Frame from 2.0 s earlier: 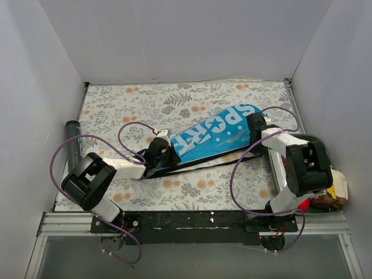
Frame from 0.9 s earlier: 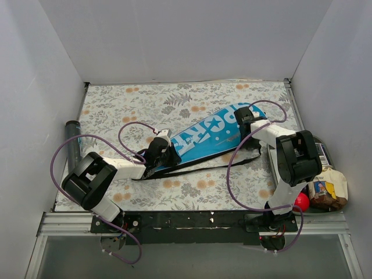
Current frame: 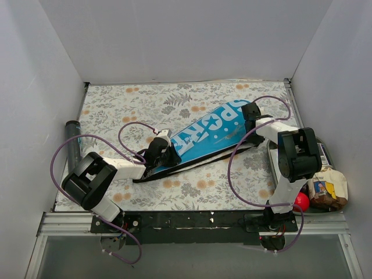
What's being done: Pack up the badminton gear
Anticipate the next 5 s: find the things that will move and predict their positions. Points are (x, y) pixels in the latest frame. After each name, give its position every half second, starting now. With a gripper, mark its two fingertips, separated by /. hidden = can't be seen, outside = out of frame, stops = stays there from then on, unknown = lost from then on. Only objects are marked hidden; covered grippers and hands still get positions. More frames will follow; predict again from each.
blue badminton racket bag: (202, 138) (202, 138) (199, 139) (194, 143) (187, 147) stops
robot's right gripper: (253, 142)/(260, 142) (255, 139)/(255, 139) (252, 139)/(253, 139) (234, 156)/(235, 156) (229, 163)/(230, 163) (227, 165)/(227, 165) (195, 168)/(195, 168) (200, 174)/(206, 170) (216, 171)/(224, 169) (218, 164)/(227, 163) (221, 166)/(230, 166)

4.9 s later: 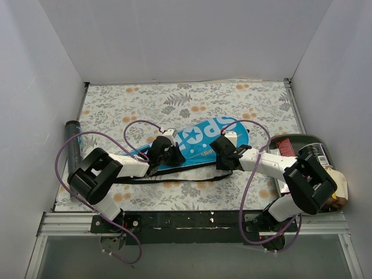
blue badminton racket bag: (187, 149) (187, 149) (186, 149) (185, 149) (185, 149) (183, 149) (177, 149) (176, 149) (180, 150) (192, 149) (193, 149)
robot's left gripper: (185, 160)/(185, 160) (185, 160)/(185, 160) (185, 160)/(185, 160) (185, 160)/(186, 160) (185, 160)/(186, 160) (186, 160)/(186, 160) (186, 160)/(186, 160) (186, 160)/(186, 160) (182, 155)/(188, 155) (167, 155)/(181, 157) (162, 153)/(175, 160)
robot's right gripper: (221, 166)/(230, 166) (221, 165)/(230, 166) (224, 163)/(232, 164) (230, 161)/(236, 163) (233, 161)/(234, 161) (231, 160)/(231, 160) (223, 162)/(223, 162) (219, 165)/(219, 165) (228, 165)/(229, 165) (246, 161)/(247, 161) (244, 160)/(245, 160)

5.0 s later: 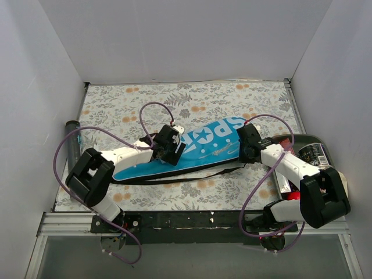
blue badminton racket bag: (193, 149) (195, 147) (195, 147) (195, 148) (203, 145) (214, 144) (221, 142) (191, 136) (180, 135) (176, 137) (176, 135)
robot's left gripper: (162, 153)/(175, 160) (173, 152)/(175, 153) (175, 152)/(176, 153) (172, 152)/(173, 153) (180, 154)/(182, 155) (196, 151)/(197, 151) (204, 148)/(205, 148) (181, 142)/(182, 142) (169, 141)/(170, 140) (166, 142)/(167, 142) (165, 140)/(166, 139)
robot's right gripper: (244, 160)/(245, 160) (244, 161)/(244, 161) (242, 162)/(242, 162) (234, 166)/(235, 165) (192, 167)/(192, 167) (193, 166)/(193, 166) (194, 176)/(194, 176) (179, 193)/(179, 193) (169, 205)/(169, 205) (161, 207)/(161, 207) (164, 207)/(179, 194)

